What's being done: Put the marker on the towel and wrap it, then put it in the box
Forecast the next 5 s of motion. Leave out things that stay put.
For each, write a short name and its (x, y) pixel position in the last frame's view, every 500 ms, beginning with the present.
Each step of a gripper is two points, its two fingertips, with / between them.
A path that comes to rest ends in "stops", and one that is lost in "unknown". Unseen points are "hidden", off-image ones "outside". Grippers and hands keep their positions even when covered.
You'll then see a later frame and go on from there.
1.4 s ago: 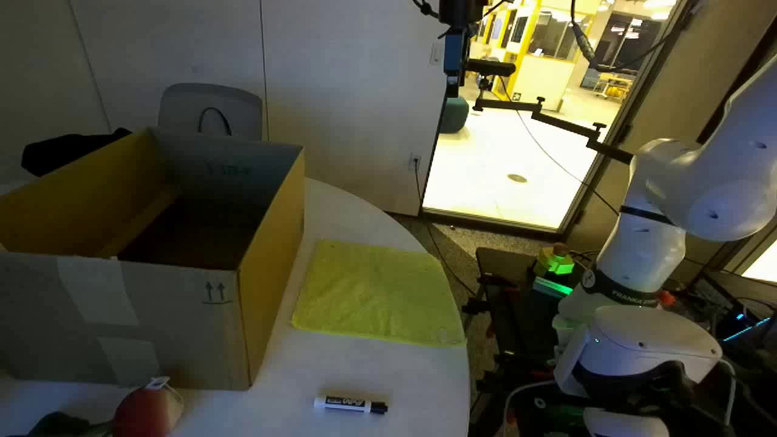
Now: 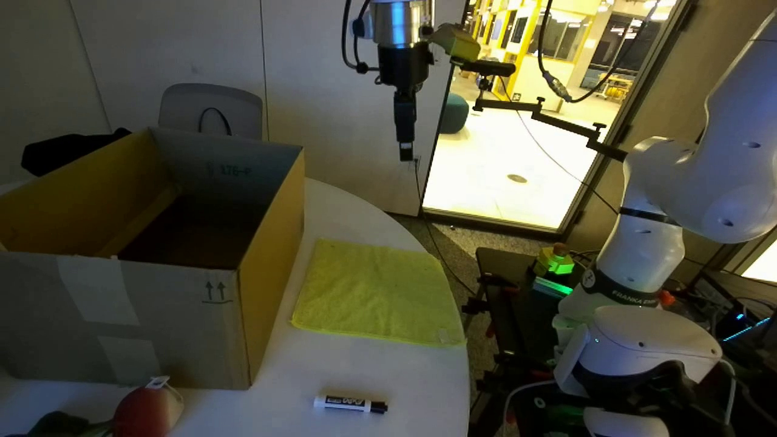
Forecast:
gripper: (406, 135)/(406, 157) (399, 178)/(404, 206) (407, 237)/(419, 272) (395, 303)/(409, 349) (381, 347)/(392, 399) (385, 382)/outside (381, 404)/outside (366, 405)/outside (360, 392)/outside (364, 396)/outside (360, 411)/(362, 430)

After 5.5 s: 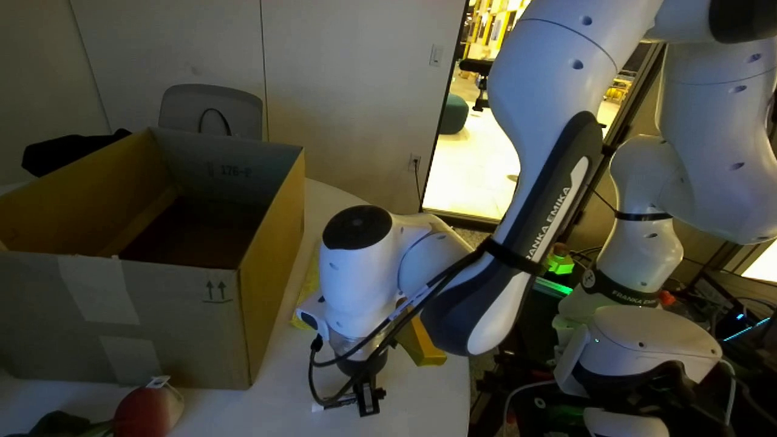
white marker with black cap: (348, 401) (360, 330) (377, 290) (385, 282) (386, 284) (387, 287) (387, 288) hidden hidden hidden hidden
gripper: (361, 393)/(363, 404) (370, 327)/(371, 336) (387, 286)/(387, 294) (395, 280)/(394, 287) (399, 278)/(398, 297) (393, 268)/(391, 301) (386, 291)/(389, 327) (391, 311)/(399, 346) (393, 317)/(402, 350) (394, 324)/(400, 347) (394, 332)/(396, 336)

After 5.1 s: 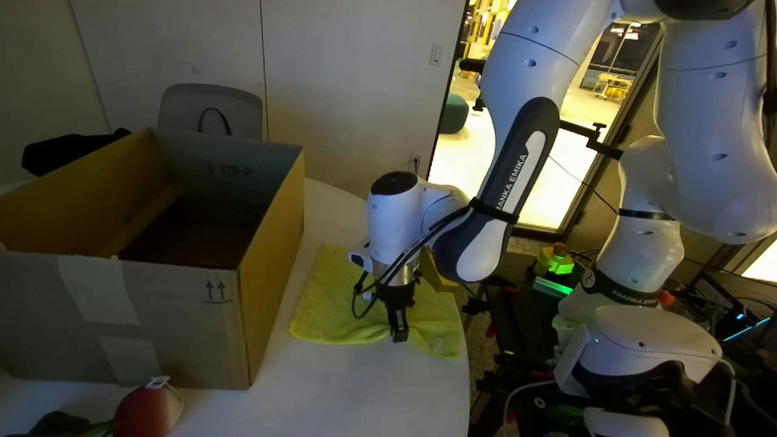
yellow towel: (376, 301) (372, 298) (377, 283) (379, 276) stops
gripper: (394, 331)/(395, 336) (384, 306)/(385, 311) (386, 263)/(385, 266) (400, 252)/(397, 254) (410, 251)/(398, 262) (424, 245)/(409, 265) (440, 255)/(437, 279) (439, 264)/(440, 291) (437, 270)/(436, 298) (433, 277)/(431, 304) (432, 283)/(431, 303)

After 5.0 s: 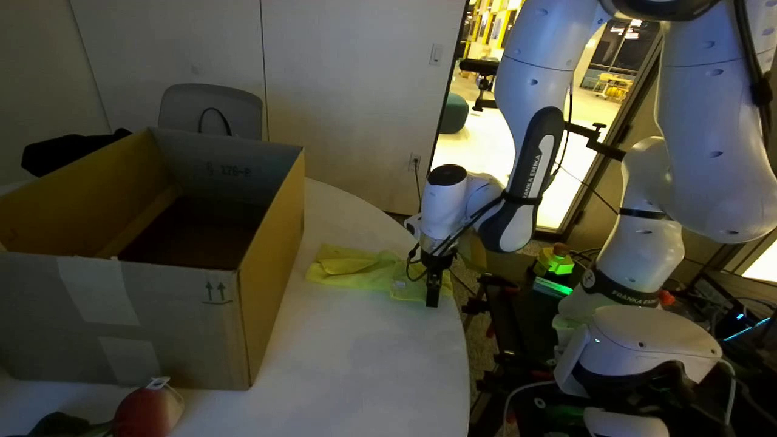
yellow towel: (380, 274) (381, 273) (380, 268) (376, 259) (365, 252) (350, 259) (344, 264) (340, 269) stops
gripper: (432, 283)/(431, 303) (433, 292)/(434, 296) (436, 276)/(436, 278) (422, 241)/(423, 243) (396, 221)/(396, 222) (360, 237)/(359, 238) (351, 259)/(347, 263) (354, 250)/(340, 268) (357, 241)/(350, 270) (354, 240)/(358, 271) (336, 233)/(341, 262)

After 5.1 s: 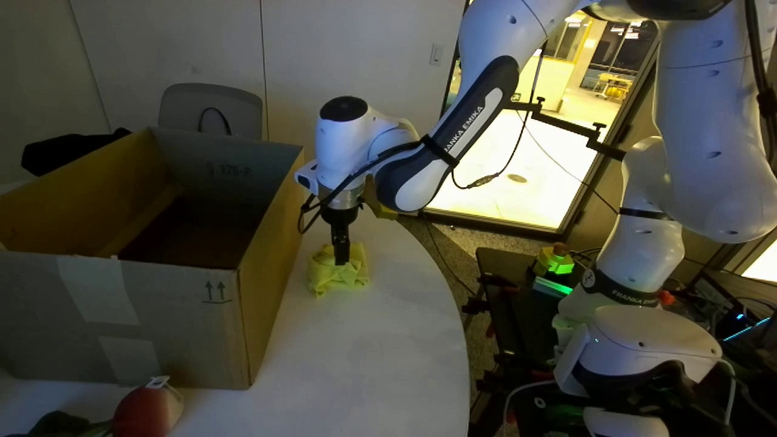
yellow towel: (339, 269) (339, 269) (339, 269) (340, 270) (340, 270) (340, 269) (346, 249) (356, 212) (314, 190) (269, 168) (223, 146)
gripper: (335, 233)/(340, 263) (333, 238)/(337, 266) (335, 243)/(339, 268) (339, 259)/(343, 282) (339, 262)/(343, 284) (342, 269)/(344, 281) (352, 266)/(353, 269) (366, 220)/(367, 223) (346, 158)/(346, 161) (288, 136)/(287, 139) (239, 160)/(236, 163)

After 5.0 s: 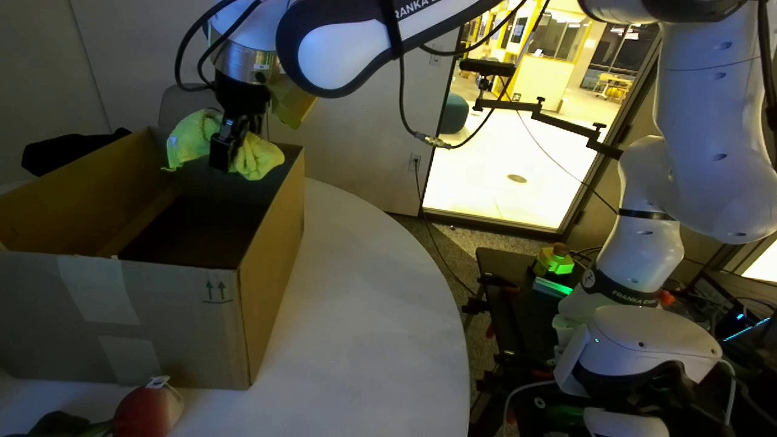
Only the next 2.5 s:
yellow towel: (223, 146) (210, 176) (211, 235) (212, 260) stops
gripper: (239, 160)/(236, 163) (224, 169)/(211, 185) (228, 154)/(205, 183) (255, 105)/(232, 130) (347, 93)/(336, 116) (435, 120)/(435, 143)

